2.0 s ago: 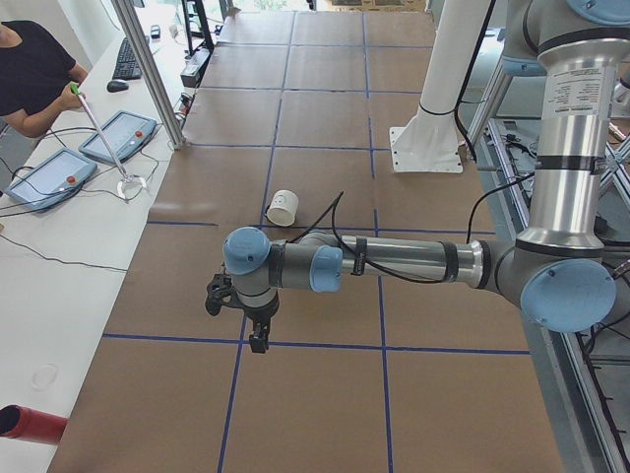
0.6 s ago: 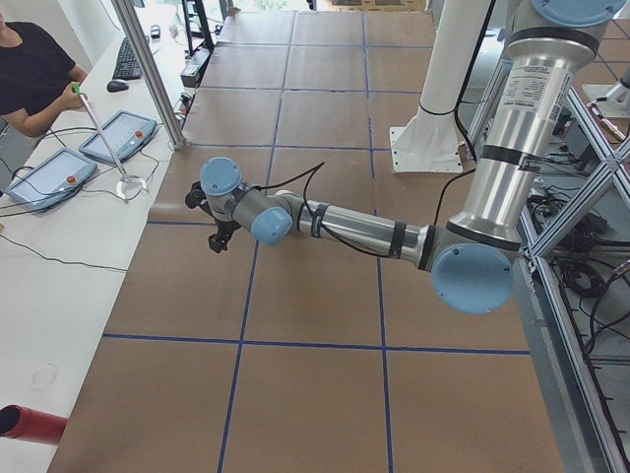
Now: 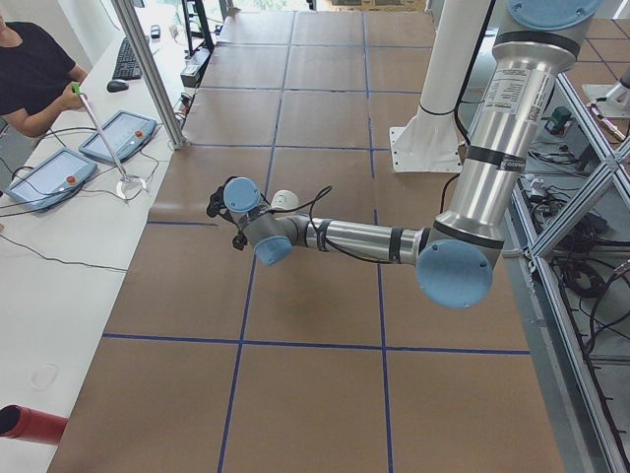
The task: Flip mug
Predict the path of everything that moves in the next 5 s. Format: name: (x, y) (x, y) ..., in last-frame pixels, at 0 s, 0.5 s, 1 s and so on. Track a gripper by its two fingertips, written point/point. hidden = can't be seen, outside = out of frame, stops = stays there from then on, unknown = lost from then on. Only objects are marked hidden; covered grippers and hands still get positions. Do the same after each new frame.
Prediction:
robot's left gripper: (245, 242)/(258, 218) (251, 238)/(256, 211) (255, 236)/(259, 209) (264, 230)/(267, 203) (270, 224)/(271, 198) (276, 219)/(277, 193) (279, 214)/(280, 190) (280, 211)/(281, 190) (281, 208)/(281, 190) (281, 206)/(281, 189) (282, 201)/(282, 186)

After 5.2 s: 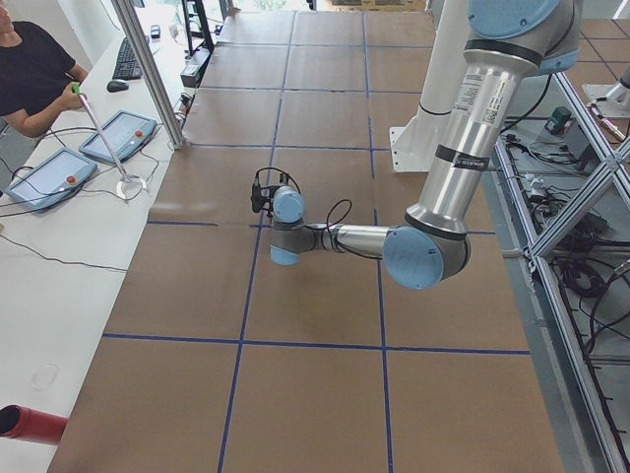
white mug with black handle: hidden hidden hidden hidden hidden hidden hidden (295, 125) (297, 130) (299, 135) (300, 138)
robot's left gripper: (283, 196)/(283, 186) (286, 183)/(286, 182) (288, 168)/(288, 166) (289, 144)/(289, 143) (284, 118)/(284, 117) (284, 100)/(284, 99) (294, 108)/(294, 107) (300, 116)/(300, 115) (302, 121)/(303, 121) (303, 126)/(303, 125) (304, 127)/(306, 125)

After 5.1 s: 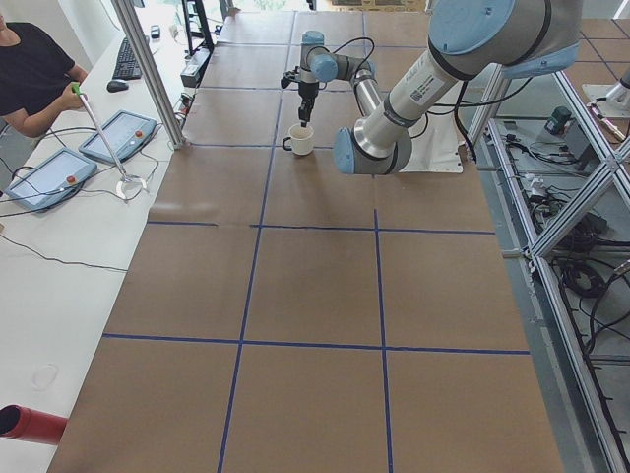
robot's left gripper: (304, 128)/(307, 123) (302, 122)/(309, 111) (288, 116)/(298, 105) (262, 123)/(276, 111) (238, 149)/(256, 138) (227, 191)/(246, 176) (230, 264)/(246, 240) (237, 337)/(251, 305) (244, 354)/(255, 319) (257, 355)/(266, 320) (266, 353)/(275, 318)

